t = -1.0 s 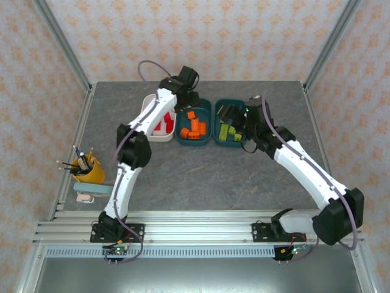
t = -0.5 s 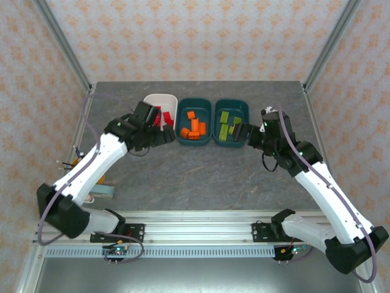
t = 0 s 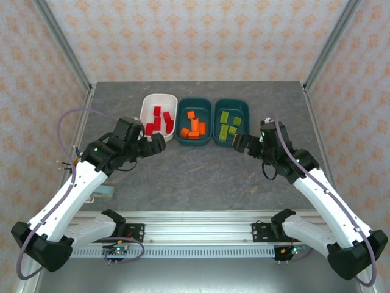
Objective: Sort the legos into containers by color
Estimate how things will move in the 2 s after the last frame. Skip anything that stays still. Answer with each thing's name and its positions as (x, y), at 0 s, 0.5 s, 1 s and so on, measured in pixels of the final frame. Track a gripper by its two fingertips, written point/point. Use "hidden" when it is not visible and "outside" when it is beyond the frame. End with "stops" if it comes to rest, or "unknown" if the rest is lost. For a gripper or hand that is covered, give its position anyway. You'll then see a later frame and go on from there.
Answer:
robot's left gripper: (138, 149)/(160, 142) (103, 143)/(128, 139) (110, 144)/(131, 141) (115, 141)/(136, 138) (117, 138)/(138, 135)
robot's right gripper: (239, 140)/(260, 146) (269, 131)/(293, 139) (269, 139)/(290, 146) (265, 137)/(286, 142) (268, 134)/(289, 141)

